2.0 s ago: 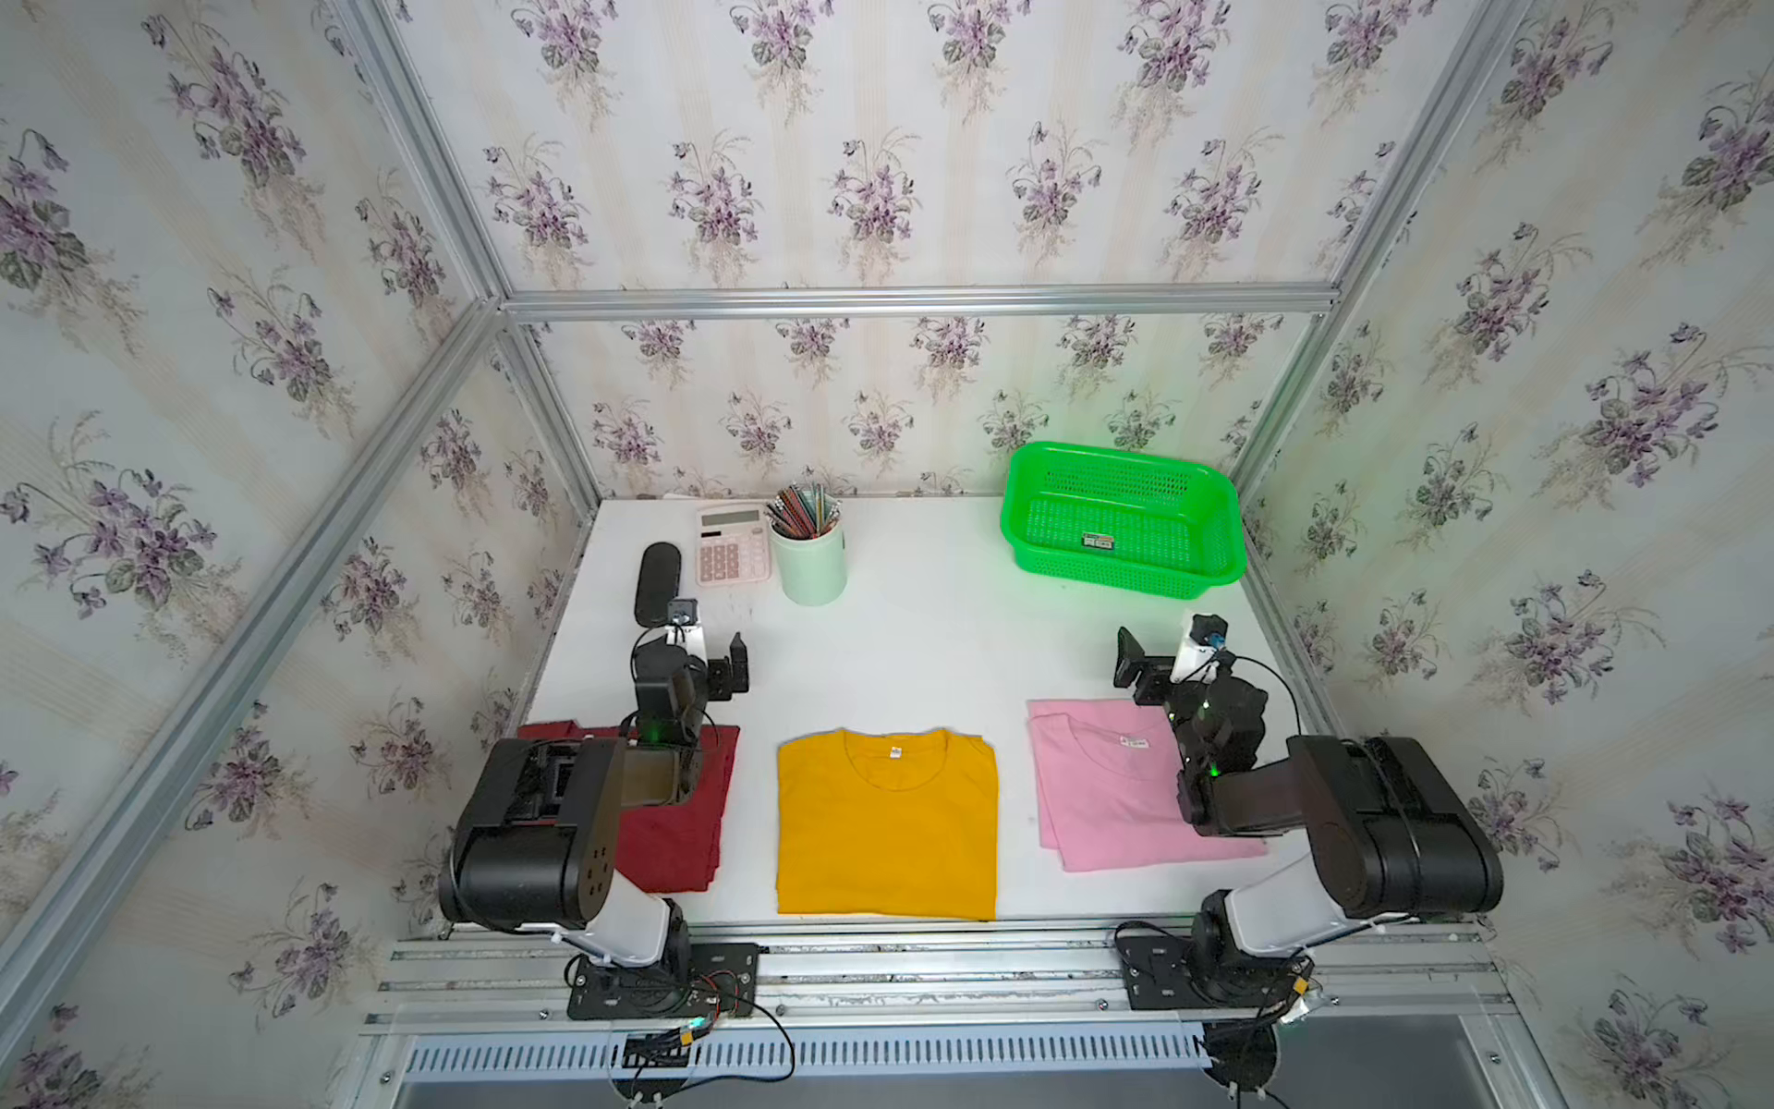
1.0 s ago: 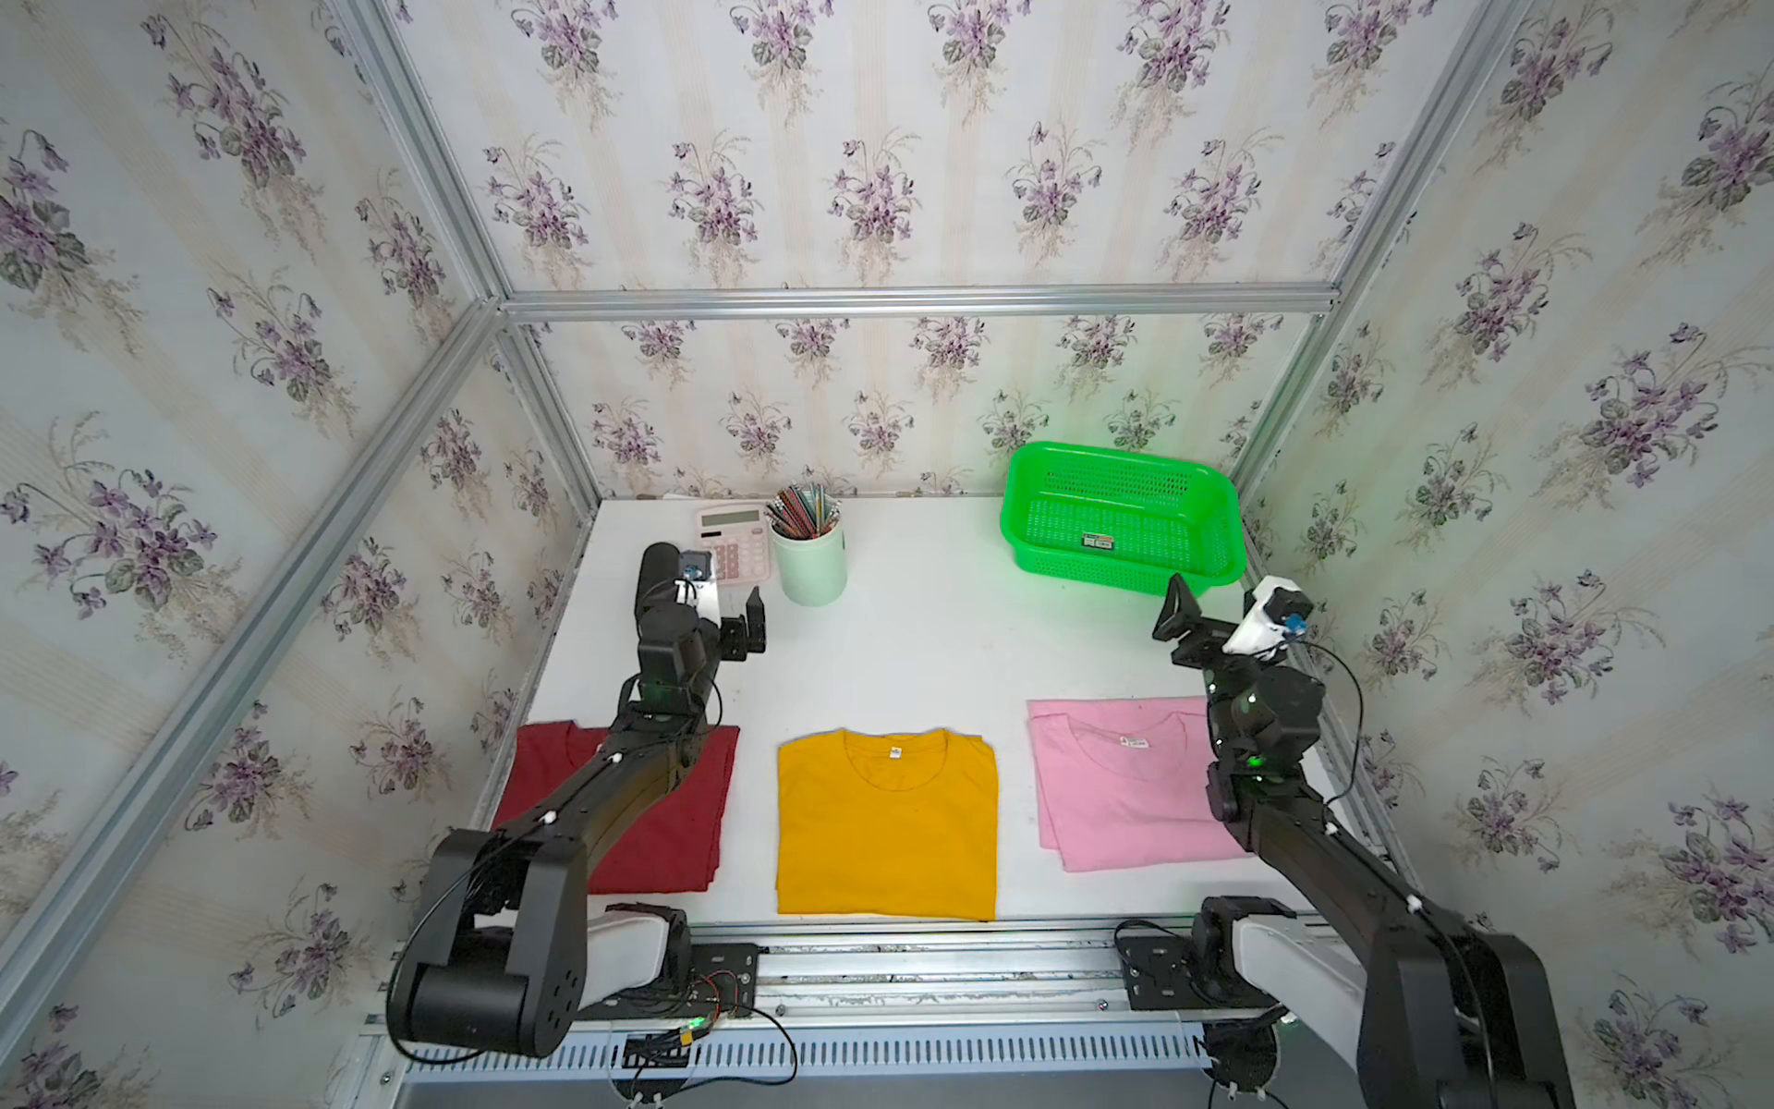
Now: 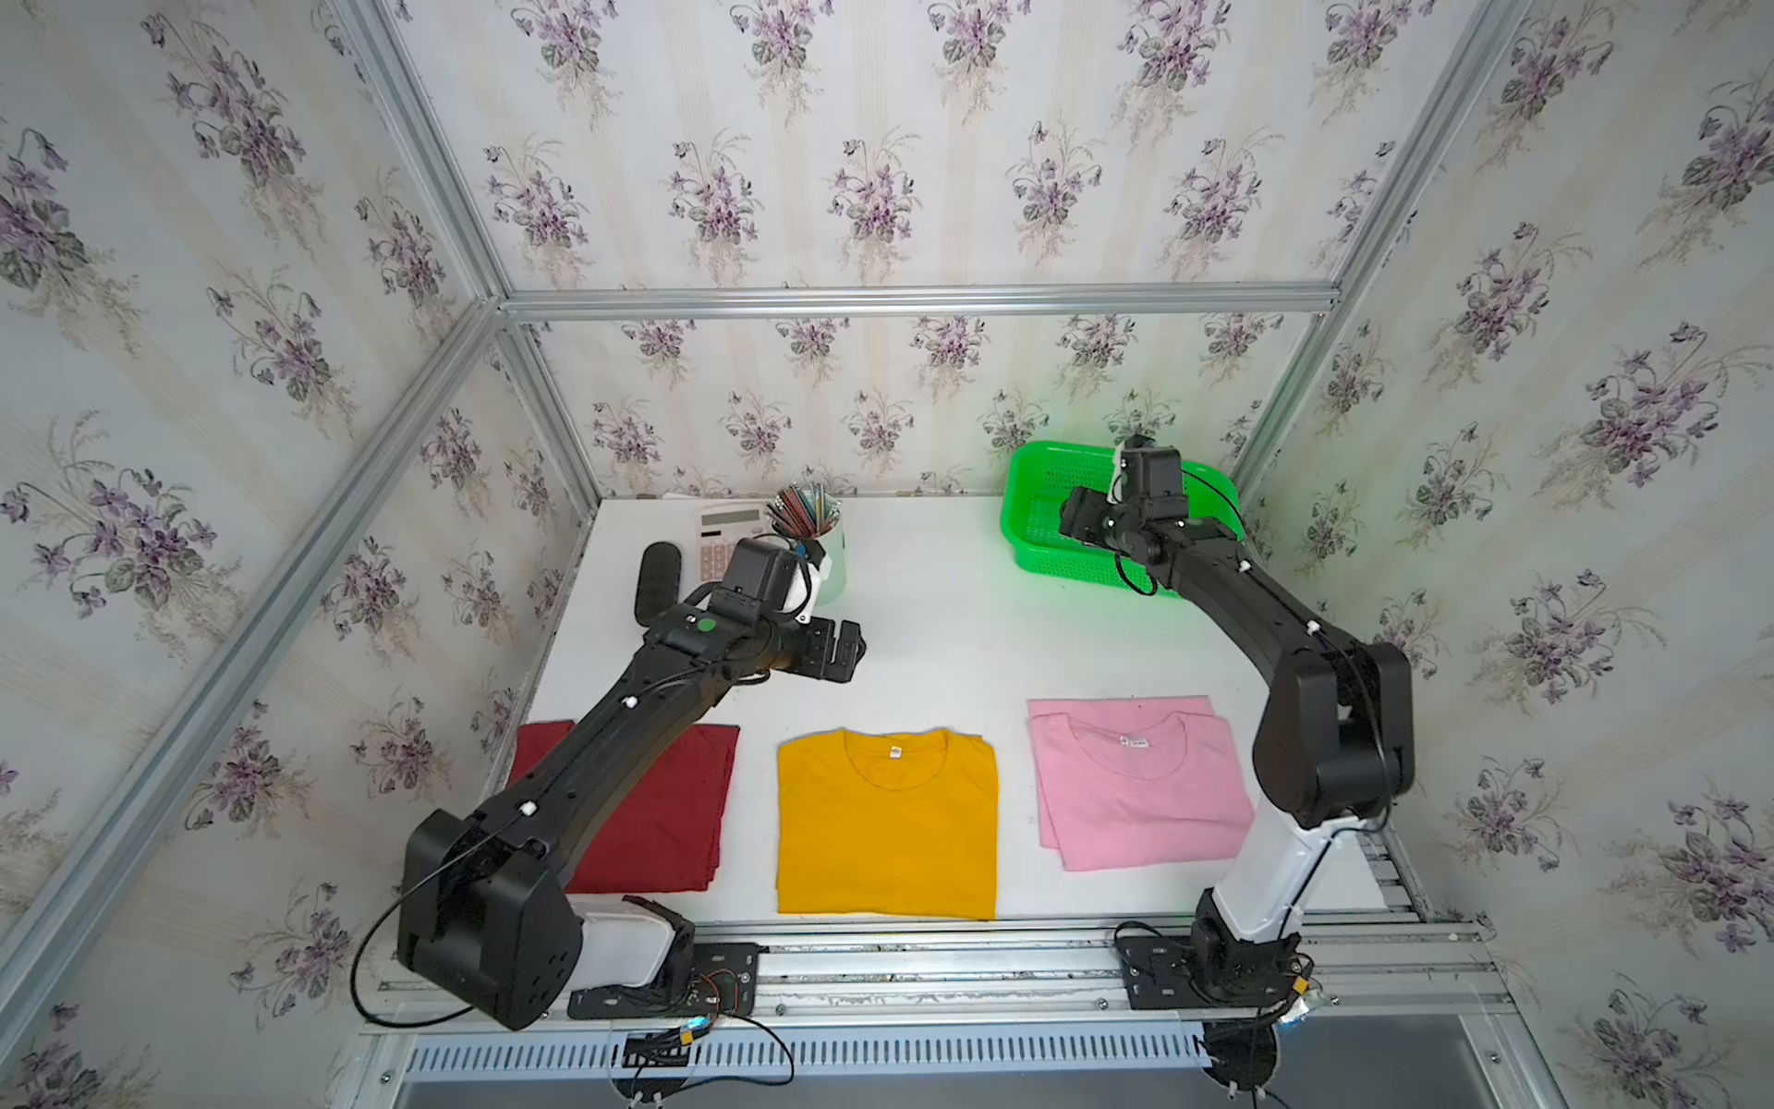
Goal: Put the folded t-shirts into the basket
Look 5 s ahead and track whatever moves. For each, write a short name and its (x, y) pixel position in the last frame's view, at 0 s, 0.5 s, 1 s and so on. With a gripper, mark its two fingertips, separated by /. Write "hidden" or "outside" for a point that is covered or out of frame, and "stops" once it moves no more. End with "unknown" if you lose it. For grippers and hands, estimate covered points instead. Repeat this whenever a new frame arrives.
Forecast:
green plastic basket: (1123, 518) (1125, 521) (1071, 553) (1012, 579) (1006, 579) (1005, 580) (987, 584) (975, 581) stops
robot's left gripper: (796, 636)/(861, 648) (780, 667)/(845, 683) (757, 660)/(827, 672) (749, 669)/(820, 672) (771, 669)/(838, 663) (781, 671)/(847, 660) (784, 670)/(848, 658) (768, 671)/(835, 660) (736, 750)/(796, 732) (774, 729)/(825, 712) (898, 716)/(921, 760)
robot's right gripper: (1061, 508)/(1109, 521) (989, 520)/(1030, 517) (932, 608)/(960, 600) (898, 573)/(902, 579) (1009, 516)/(1049, 531) (1088, 580)/(1142, 593) (1067, 631)/(1108, 648) (1060, 615)/(1103, 632) (974, 754)/(1012, 744) (960, 787)/(978, 786) (954, 764)/(956, 763)

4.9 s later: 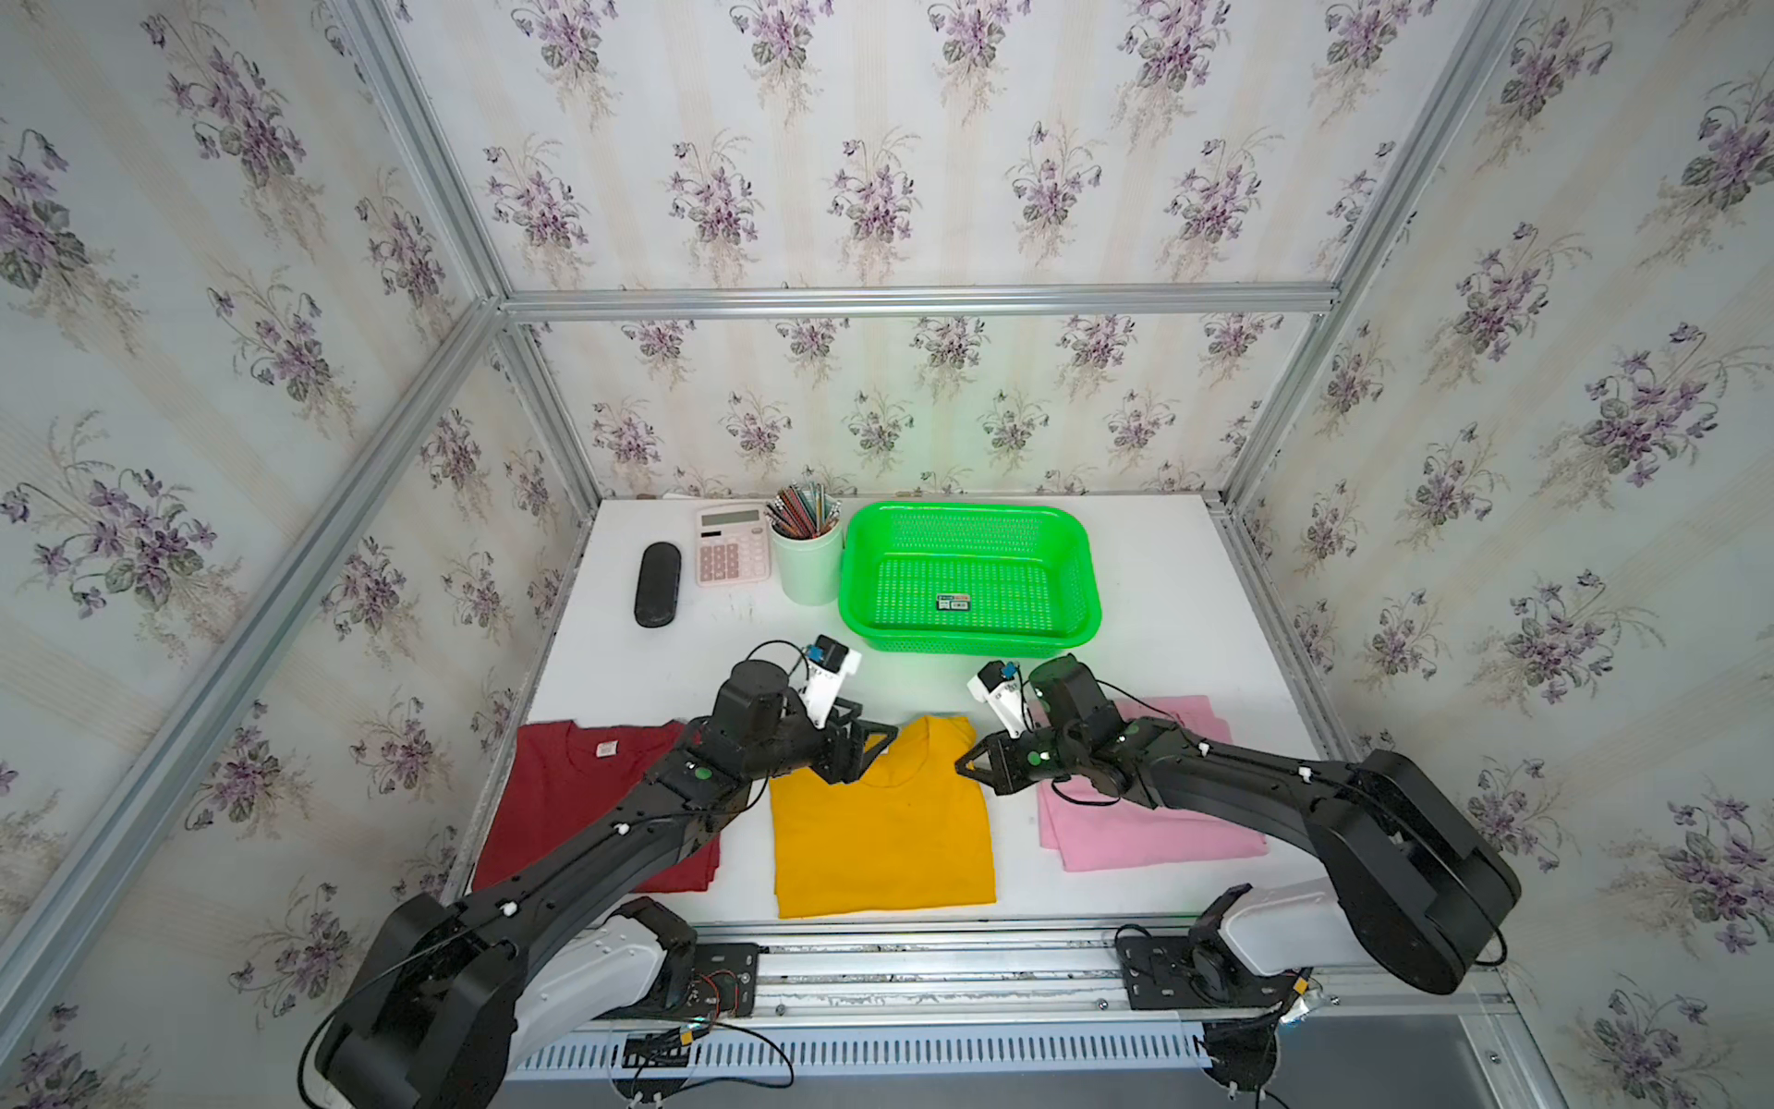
yellow folded t-shirt: (884, 818) (887, 818) (897, 818) (903, 828) (904, 834) (904, 832) (912, 827) (956, 819) stops
robot's left gripper: (865, 710)/(897, 733) (918, 737)/(925, 795) (914, 729)/(922, 800) (920, 719)/(926, 785) (924, 772)/(923, 776) (924, 778)/(924, 782) (922, 745)/(921, 804) (928, 712)/(927, 781) (894, 726)/(883, 786) (865, 742)/(857, 797) (853, 741)/(846, 796)
robot's right gripper: (958, 767)/(960, 766) (946, 777)/(948, 774) (957, 781)/(957, 777) (962, 806)/(961, 801) (957, 810)/(954, 783) (950, 829)/(949, 773) (944, 775)/(944, 771) (980, 764)/(979, 759) (970, 751)/(968, 747) stops

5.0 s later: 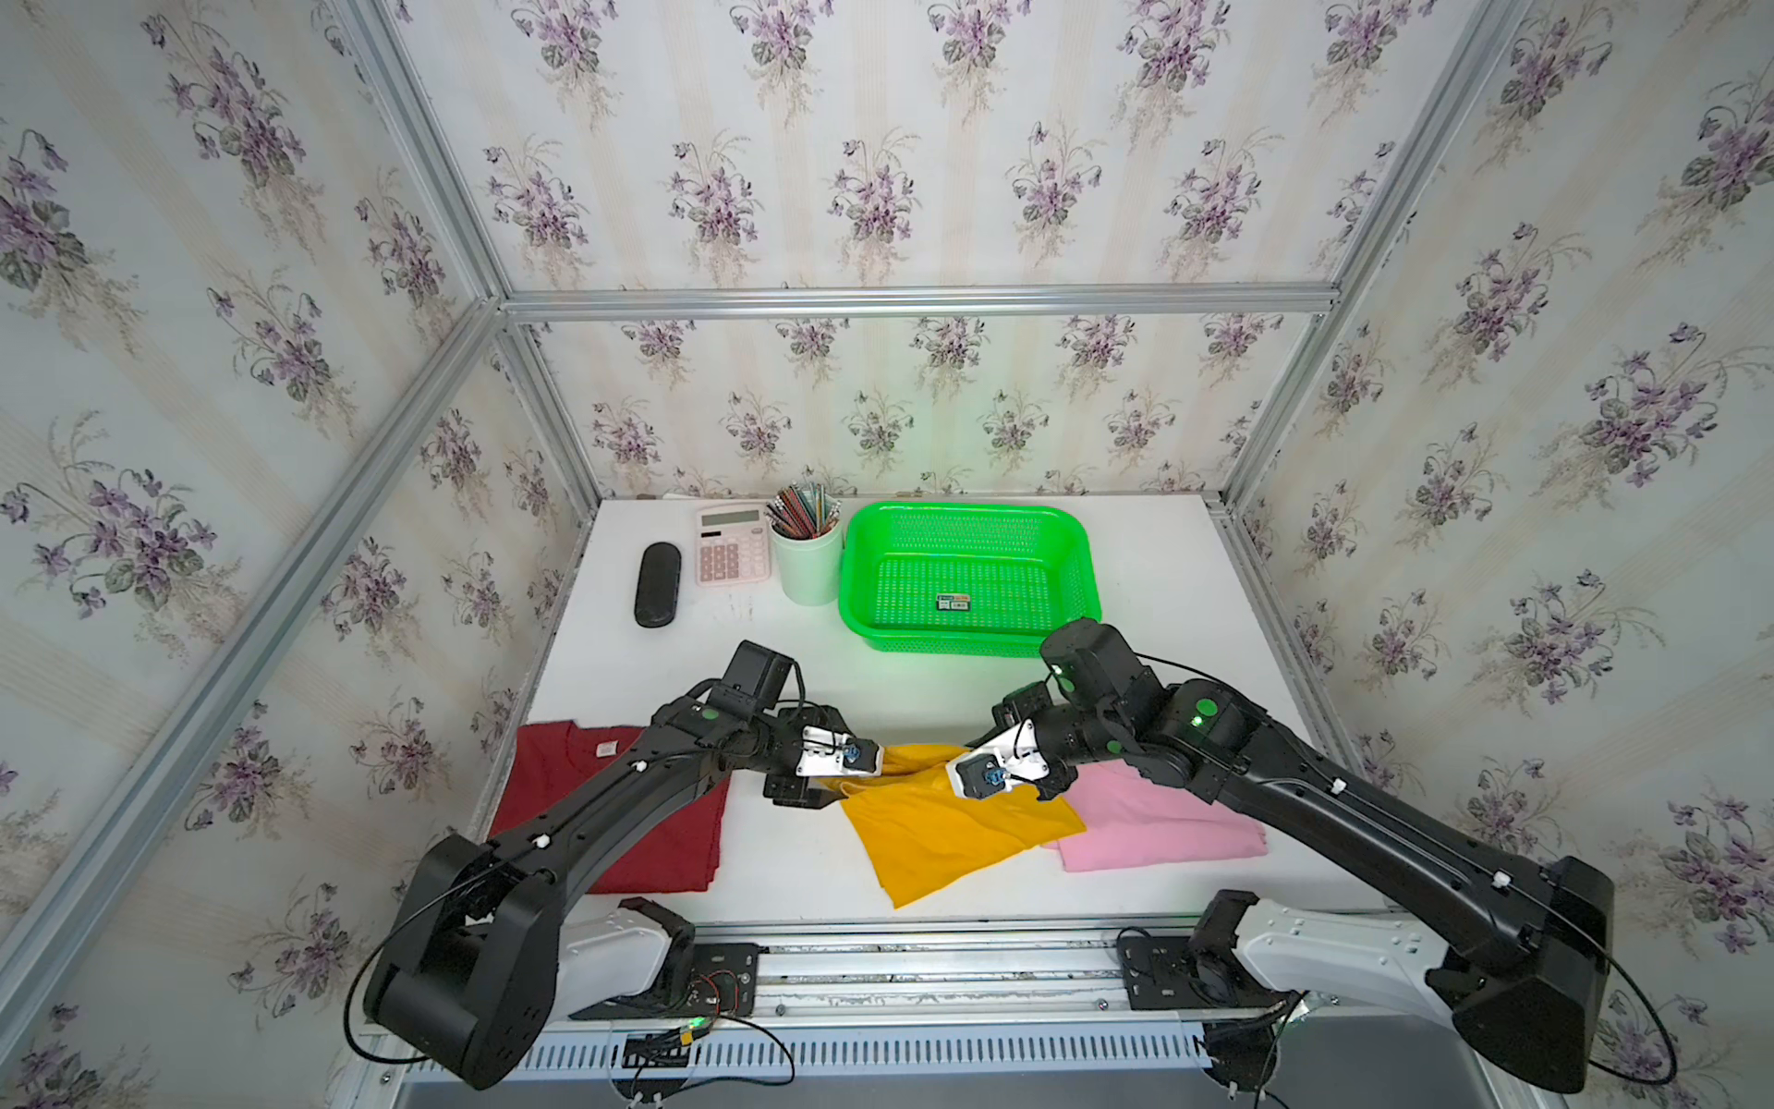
green plastic basket: (970, 579) (970, 579) (970, 579) (970, 579) (970, 582) (961, 627) (936, 659) stops
yellow folded t-shirt: (951, 812) (942, 792) (946, 688) (977, 614) (1000, 630) (997, 689) (979, 698) (966, 685) (945, 679) (934, 689) (937, 704)
robot's left gripper: (852, 740)/(845, 794) (848, 742)/(847, 747) (847, 671)/(847, 675) (884, 558)/(884, 562) (920, 603)/(919, 606) (909, 668)/(908, 671) (888, 684)/(887, 688) (875, 668)/(875, 672) (854, 670)/(854, 674) stops
robot's right gripper: (969, 753)/(967, 748) (965, 739)/(964, 734) (983, 638)/(984, 633) (1023, 532)/(1026, 530) (1041, 591)/(1044, 589) (1041, 631)/(1044, 630) (1033, 620)/(1035, 618) (1014, 605)/(1016, 603) (1002, 590)/(1003, 587) (985, 609)/(987, 607) (983, 619)/(986, 617)

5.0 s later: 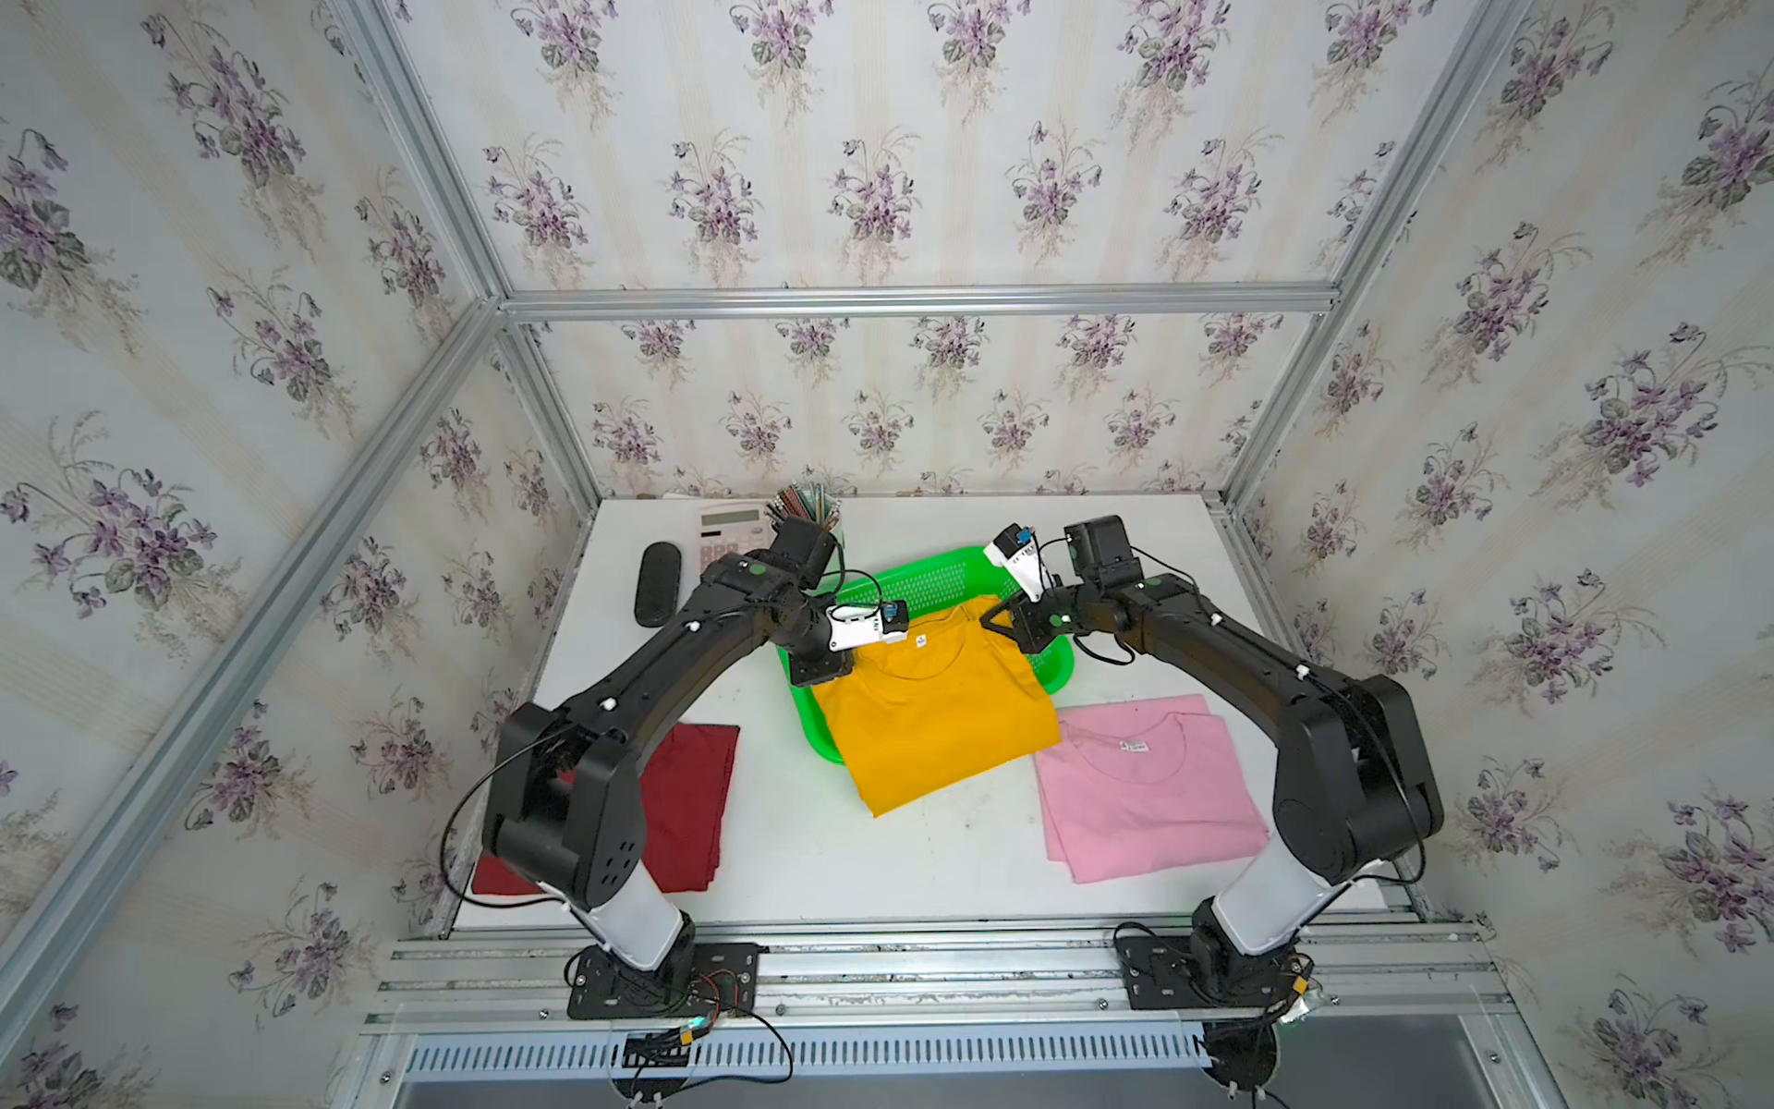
yellow folded t-shirt: (937, 704) (937, 701) (932, 697) (926, 682) (940, 696) (935, 654) (942, 641) (941, 647) (931, 643) stops
robot's left gripper: (849, 661)/(849, 664) (844, 672)/(844, 675) (844, 662)/(845, 665) (838, 641)/(839, 644) (847, 666)/(848, 669) (849, 602)/(850, 605) (855, 586)/(857, 589) (859, 626)/(860, 628) (858, 620)/(859, 623) (841, 539)/(874, 600) (661, 588)/(740, 576)
robot's right gripper: (984, 621)/(986, 619) (981, 630)/(984, 629) (978, 626)/(980, 625) (972, 612)/(974, 610) (981, 638)/(983, 637) (985, 572)/(988, 571) (992, 547)/(995, 545) (982, 590)/(984, 589) (985, 602)/(988, 601) (992, 560)/(1016, 551) (962, 642)/(984, 619)

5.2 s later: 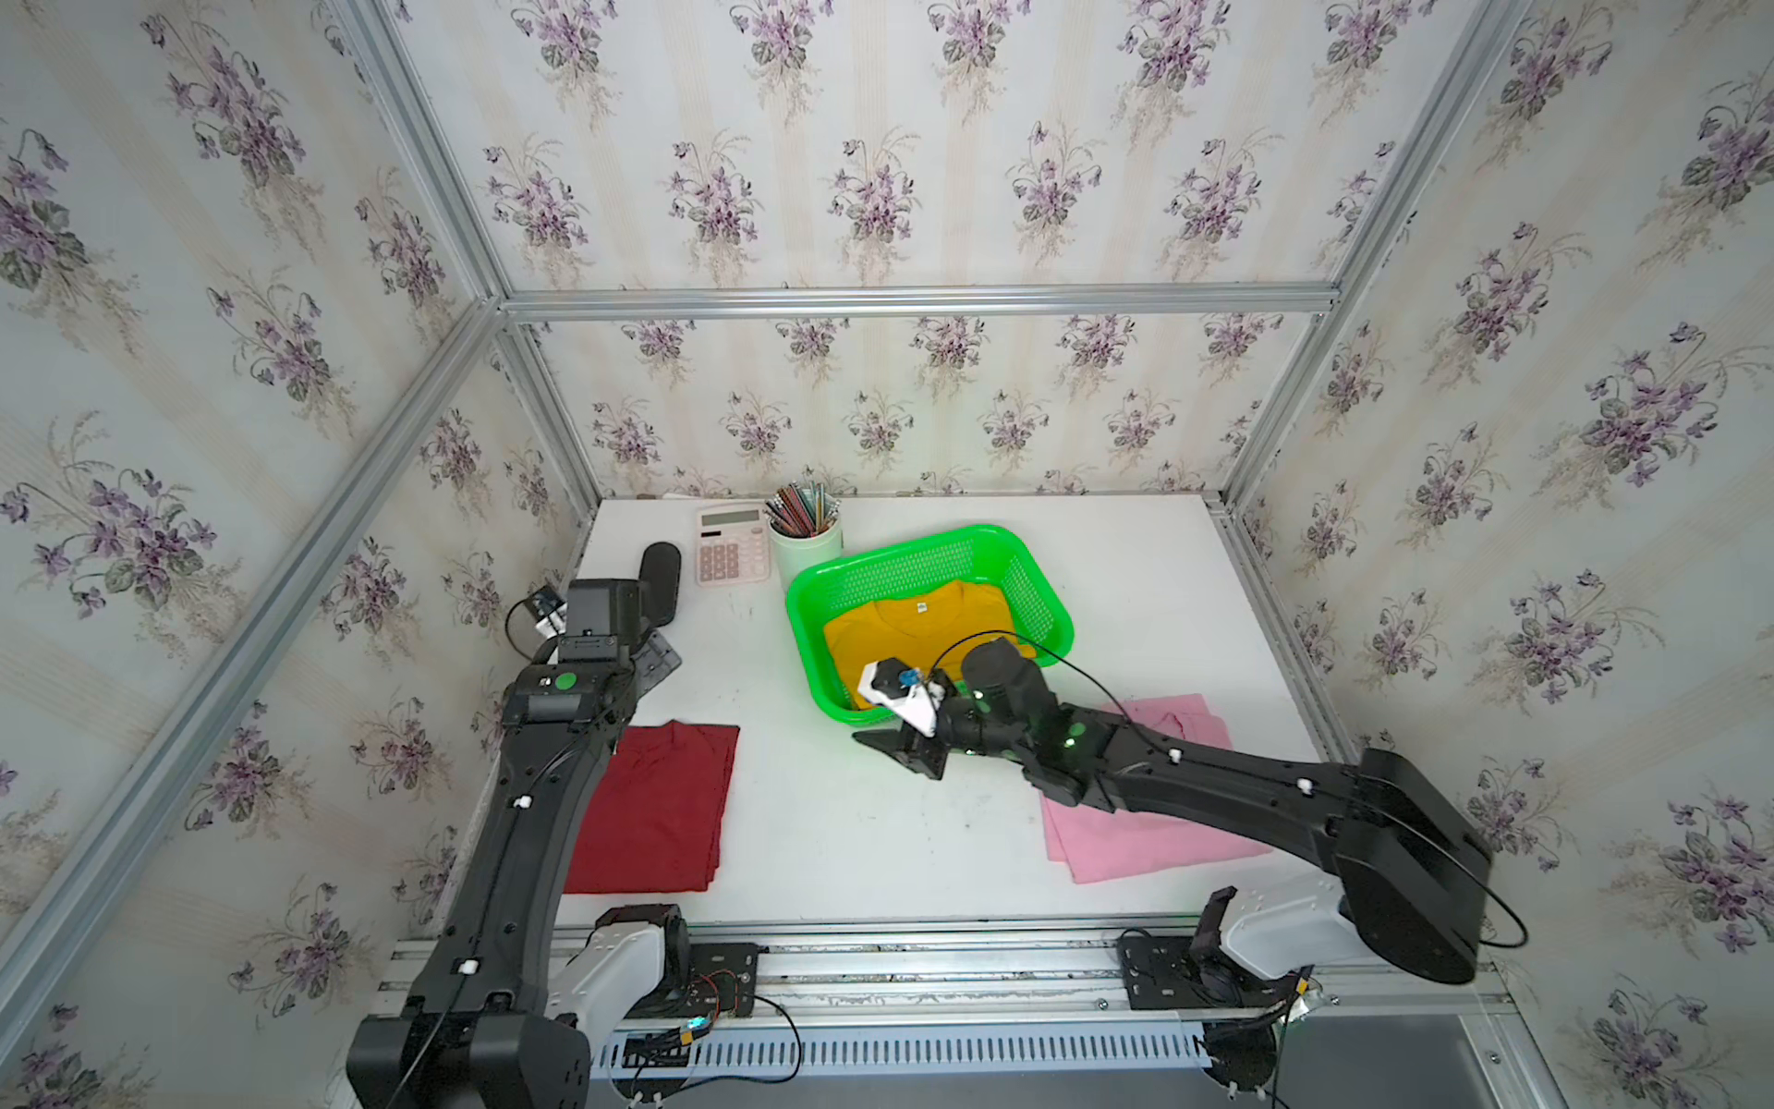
green plastic basket: (929, 624) (936, 623) (1048, 613) (1067, 615) stops
yellow folded t-shirt: (926, 643) (933, 643) (1031, 632) (1051, 632) stops
red folded t-shirt: (613, 810) (613, 810) (613, 810) (613, 810) (613, 810) (622, 812) (666, 825) (705, 835) stops
robot's left gripper: (585, 698)/(645, 650) (612, 823)/(642, 766) (696, 829)/(731, 780) (726, 773)/(765, 717) (576, 780)/(613, 711) (542, 830)/(563, 757) (546, 836)/(564, 763) (579, 821)/(603, 753) (599, 765)/(627, 702) (614, 760)/(648, 698) (629, 785)/(659, 720)
robot's right gripper: (854, 735)/(866, 699) (813, 720)/(832, 689) (915, 670)/(939, 652) (918, 667)/(940, 644) (793, 762)/(799, 725) (701, 787)/(704, 751) (730, 828)/(730, 798) (812, 822)/(810, 785) (795, 771)/(803, 731) (803, 786)/(811, 750) (812, 779)/(813, 776)

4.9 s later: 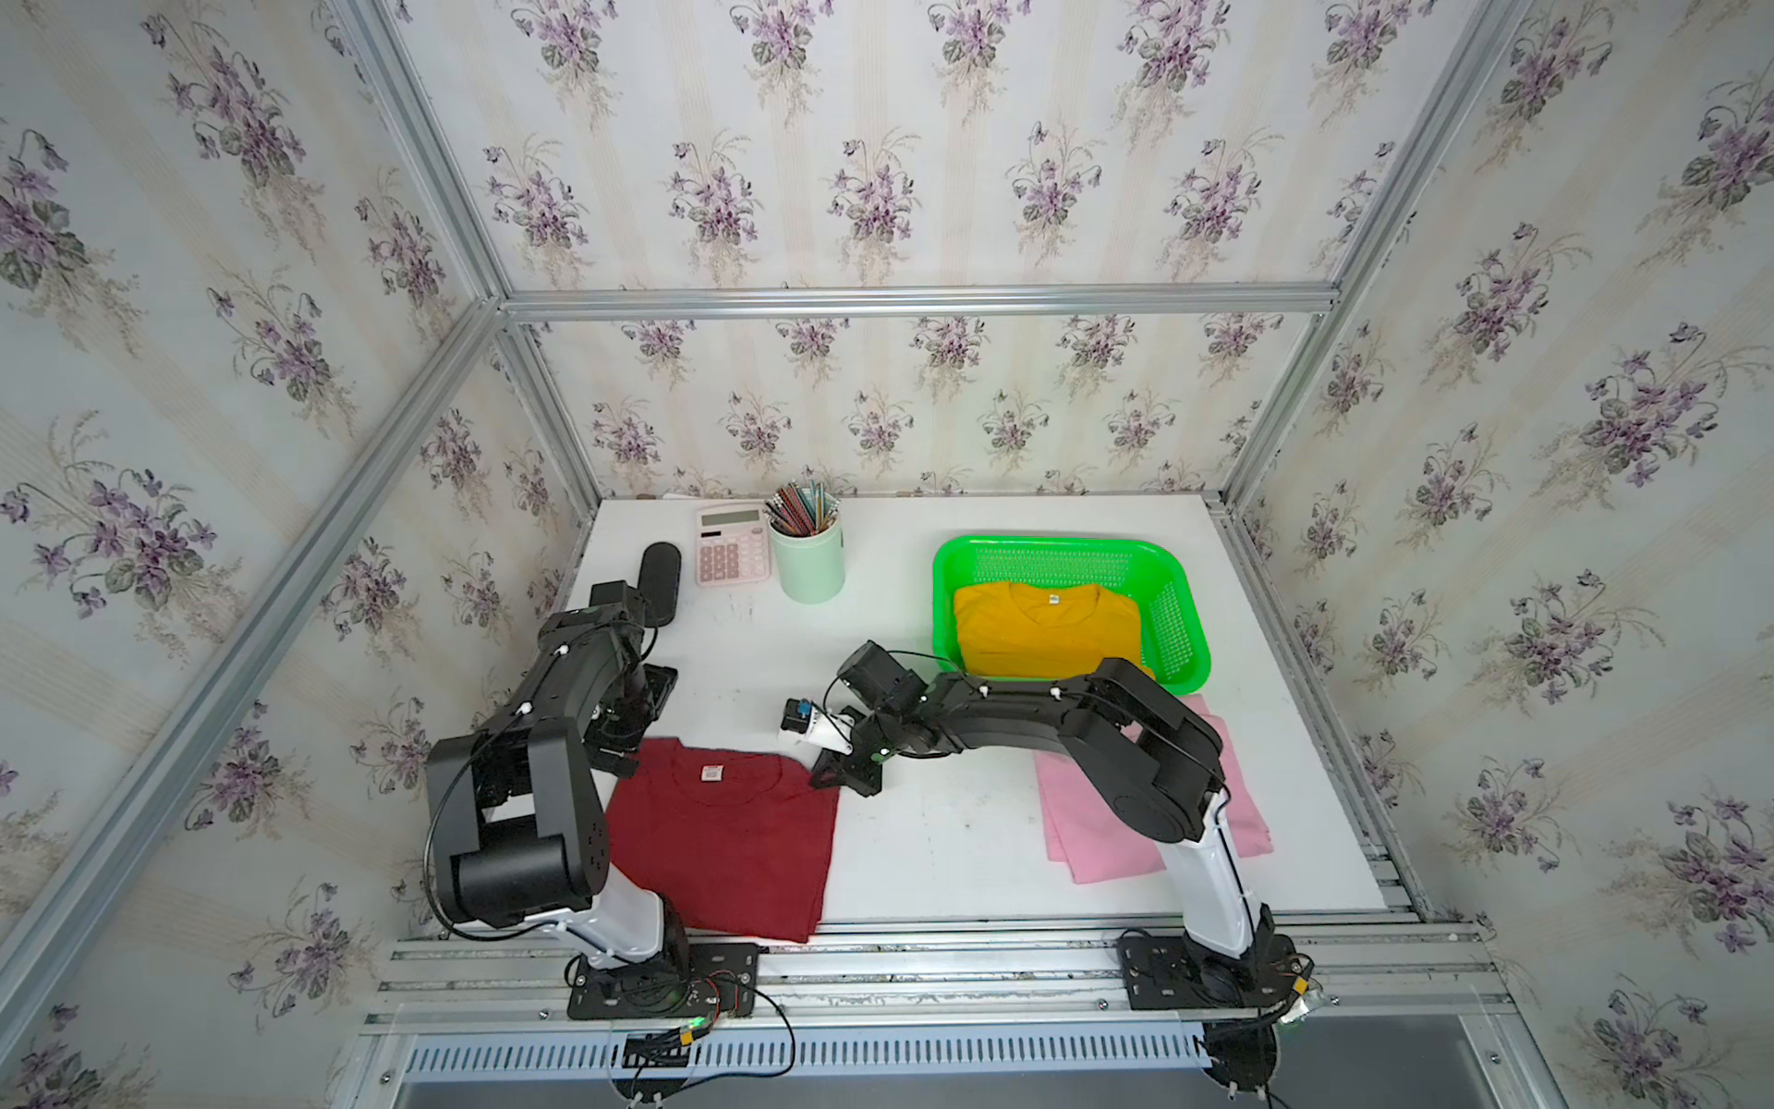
red folded t-shirt: (715, 837) (718, 826) (729, 823) (753, 797) (901, 693) (1025, 645) (1047, 629) (1035, 626) (1045, 615) stops
robot's left gripper: (624, 775)/(654, 711) (647, 783)/(674, 718) (667, 789)/(687, 744) (680, 747)/(682, 741) (813, 672)/(814, 667) (954, 609)/(955, 604) (972, 603)/(974, 598) (964, 591)/(965, 586) (955, 583)/(973, 543) (937, 545)/(963, 506) (910, 551)/(953, 544)
robot's right gripper: (812, 783)/(812, 780) (791, 759)/(791, 755) (785, 765)/(784, 760) (809, 735)/(809, 730) (962, 634)/(964, 630) (1096, 578)/(1099, 576) (1114, 564)/(1117, 562) (1110, 590)/(1113, 588) (1118, 575)/(1121, 573) (1119, 572)/(1122, 570) (1135, 553)/(1161, 550)

